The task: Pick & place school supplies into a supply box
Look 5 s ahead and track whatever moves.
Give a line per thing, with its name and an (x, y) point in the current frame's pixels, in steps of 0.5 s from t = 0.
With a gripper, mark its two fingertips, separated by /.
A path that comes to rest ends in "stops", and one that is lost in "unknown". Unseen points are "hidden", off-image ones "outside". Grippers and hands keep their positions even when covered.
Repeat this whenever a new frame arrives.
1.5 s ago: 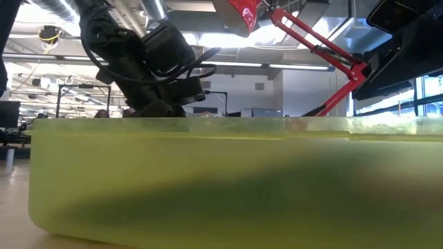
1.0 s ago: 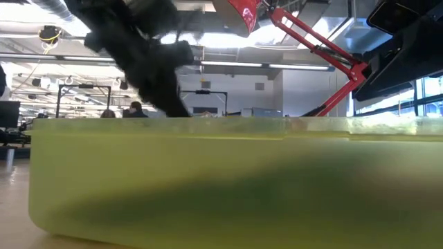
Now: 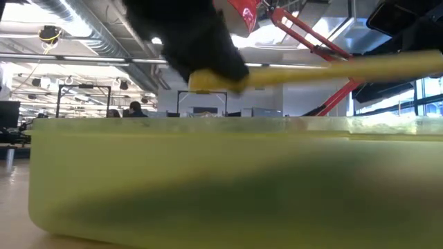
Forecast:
translucent green supply box: (239, 183) (239, 183) (239, 183) (239, 183) (239, 183) (239, 183) (236, 183) (233, 184) (232, 183) (230, 178) (224, 165)
left gripper: (195, 87)/(244, 77) (194, 114)/(234, 106) (193, 140)/(224, 134) (184, 158)/(211, 152) (162, 160)/(192, 156) (140, 163)/(172, 159) (126, 165)/(162, 161) (118, 165)/(158, 162) (136, 157)/(165, 151) (145, 144)/(171, 138) (140, 124)/(177, 113)
right gripper: (352, 95)/(360, 100) outside outside outside outside outside outside (384, 159)/(408, 163) (364, 150)/(385, 155) (346, 132)/(367, 139) (311, 109)/(332, 122)

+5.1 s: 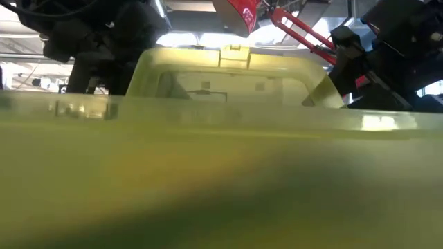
translucent green supply box: (223, 163) (222, 144) (221, 124) (221, 124) (221, 124) (221, 129) (221, 150) (220, 164) (212, 159) (184, 156) (184, 156)
left gripper: (138, 119)/(179, 108) outside outside outside outside outside (166, 91)/(194, 85) (165, 112)/(191, 107) (157, 119)/(182, 113) (165, 81)/(178, 73) (127, 71)/(147, 44)
right gripper: (303, 104)/(324, 119) outside outside outside outside outside outside outside outside outside (345, 56)/(367, 65)

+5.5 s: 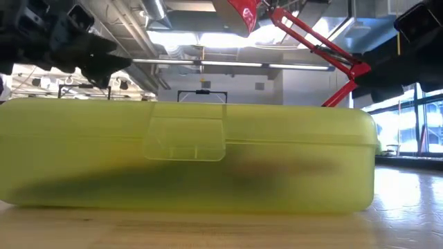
left gripper: (105, 88)/(132, 62) (102, 89)/(131, 68) (100, 89)/(129, 69) (97, 90)/(127, 69) stops
right gripper: (354, 80)/(374, 100) (343, 83)/(369, 103) (350, 73)/(375, 94) (356, 62)/(380, 86) (362, 54)/(385, 79) stops

